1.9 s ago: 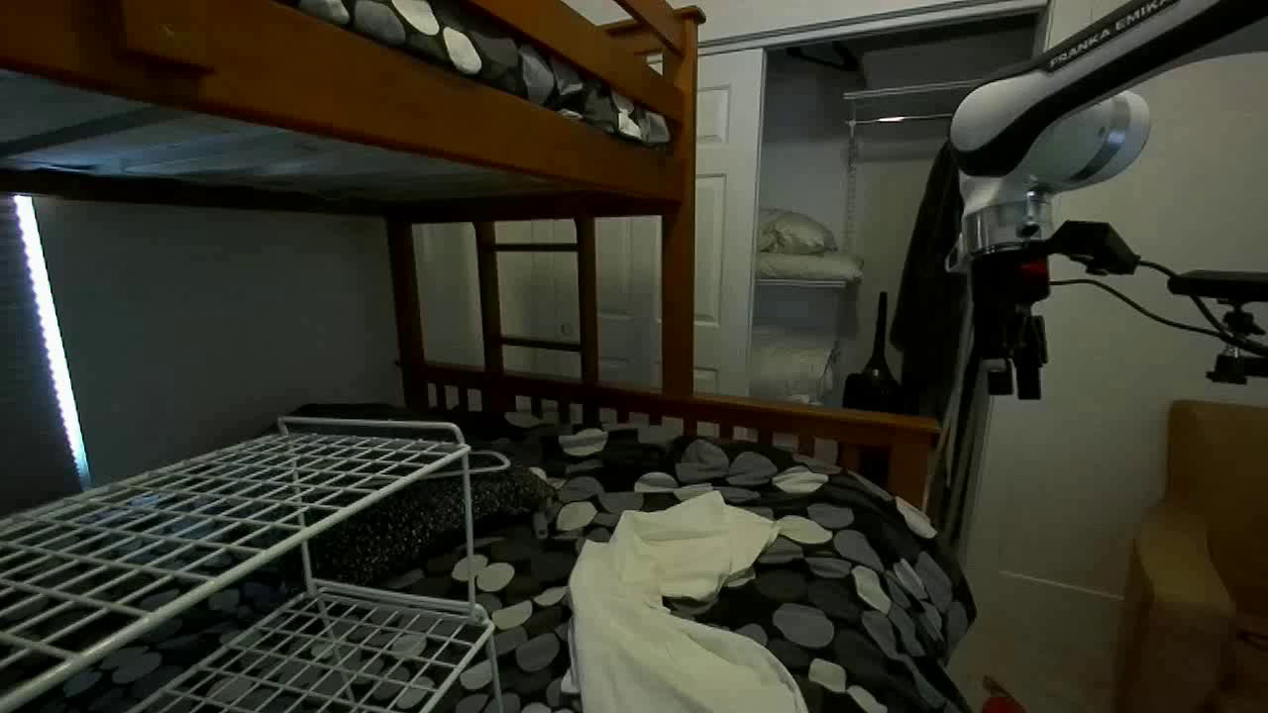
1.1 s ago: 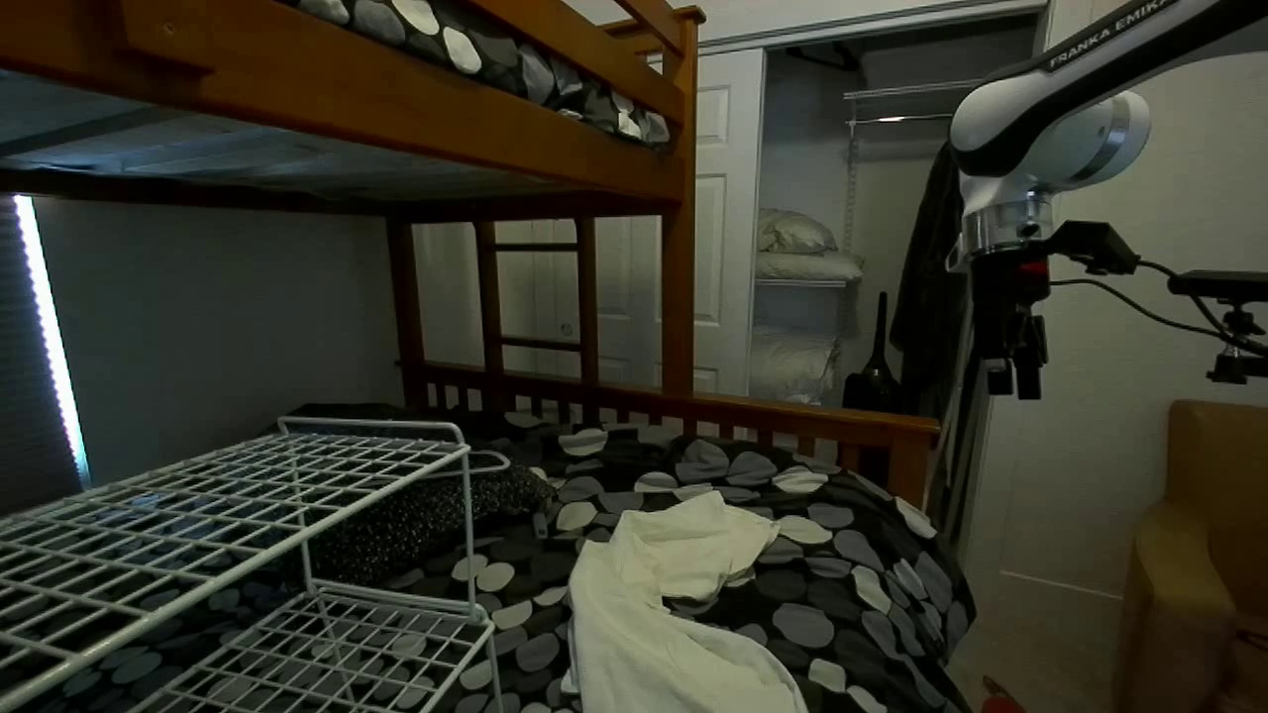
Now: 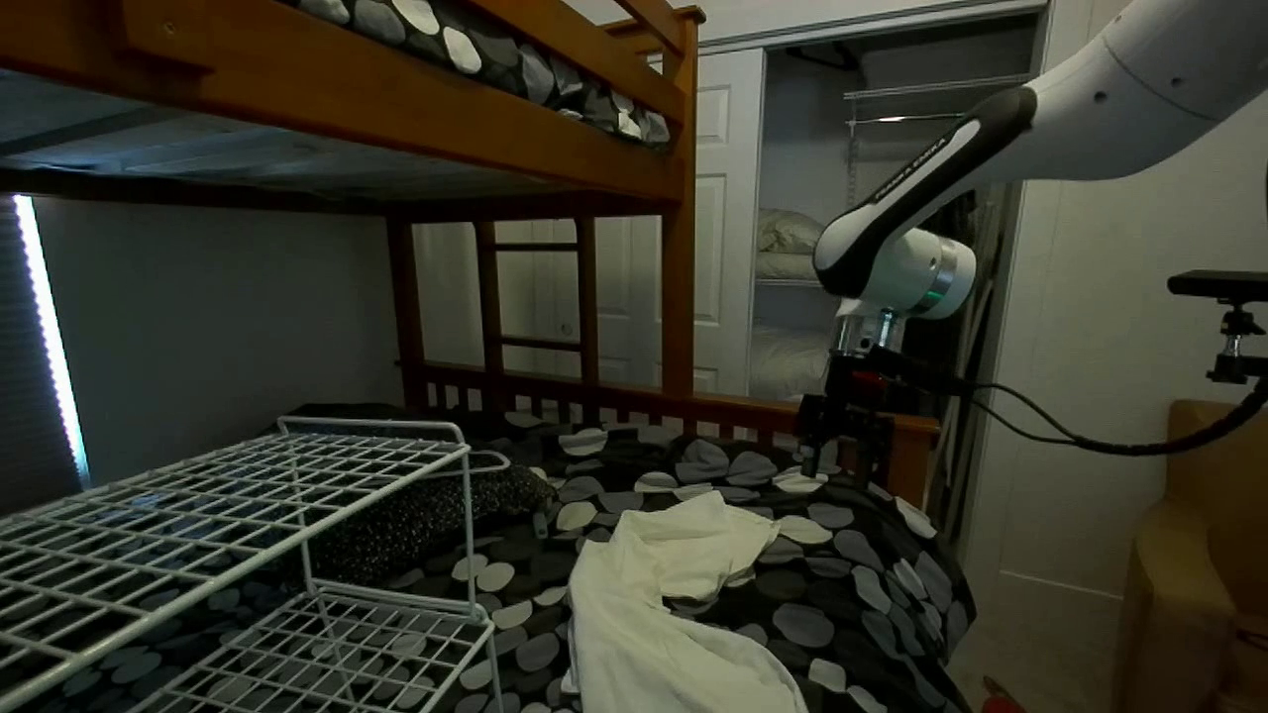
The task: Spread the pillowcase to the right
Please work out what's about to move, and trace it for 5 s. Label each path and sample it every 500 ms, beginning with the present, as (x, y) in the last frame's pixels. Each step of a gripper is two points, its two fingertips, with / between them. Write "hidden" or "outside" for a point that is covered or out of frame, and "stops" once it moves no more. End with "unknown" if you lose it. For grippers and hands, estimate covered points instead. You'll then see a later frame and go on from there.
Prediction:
gripper: (860, 488)/(812, 479) (839, 522)/(792, 518) (838, 519)/(791, 514) (806, 557)/(758, 546) (771, 576)/(726, 561) (744, 579)/(709, 562) (734, 588)/(708, 575) (733, 592)/(710, 580) (719, 586)/(704, 576) (715, 590)/(701, 579) (712, 584)/(711, 583)

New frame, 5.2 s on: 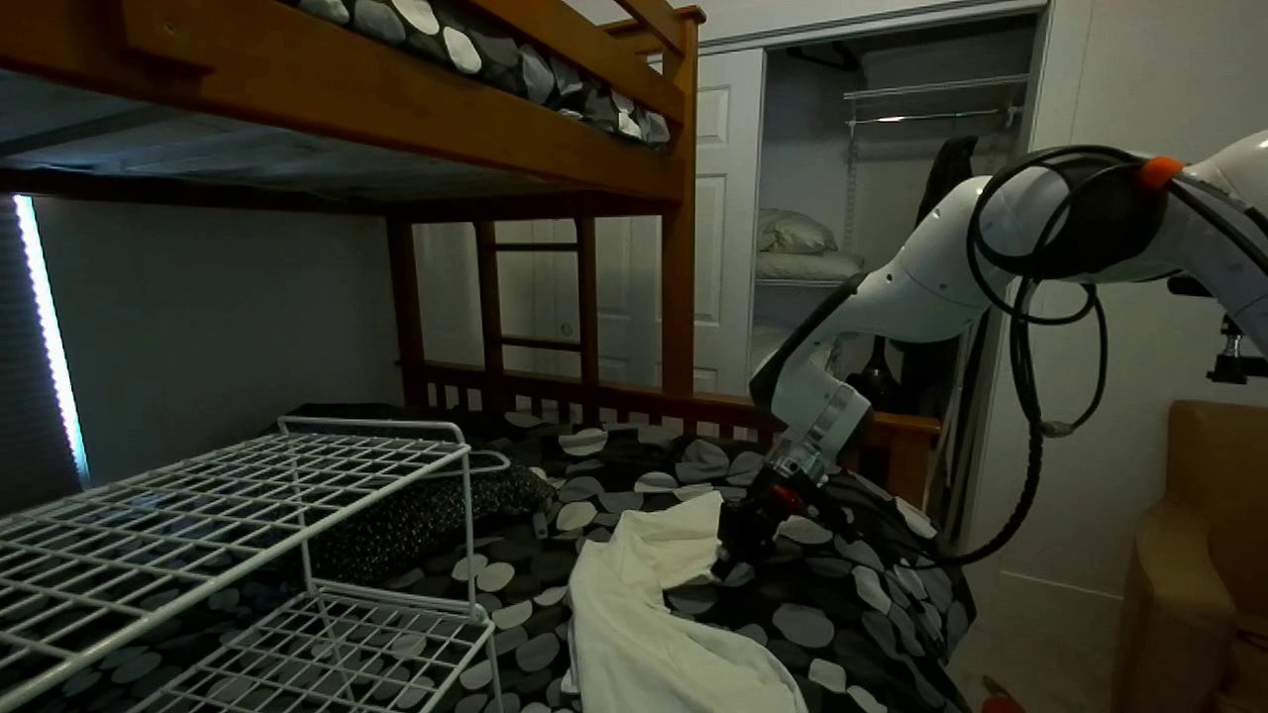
white pillowcase: (670, 618) (674, 615) (683, 608) (696, 601) (708, 599) (722, 598) stops
gripper: (719, 579)/(718, 579) (770, 533)/(769, 532) (815, 466)/(814, 466) (831, 433)/(830, 434) (834, 424)/(834, 424) (868, 420)/(867, 420) (864, 427)/(856, 431) (860, 414)/(833, 427) (815, 428)/(786, 446) (789, 414)/(775, 437) (820, 384)/(818, 409)

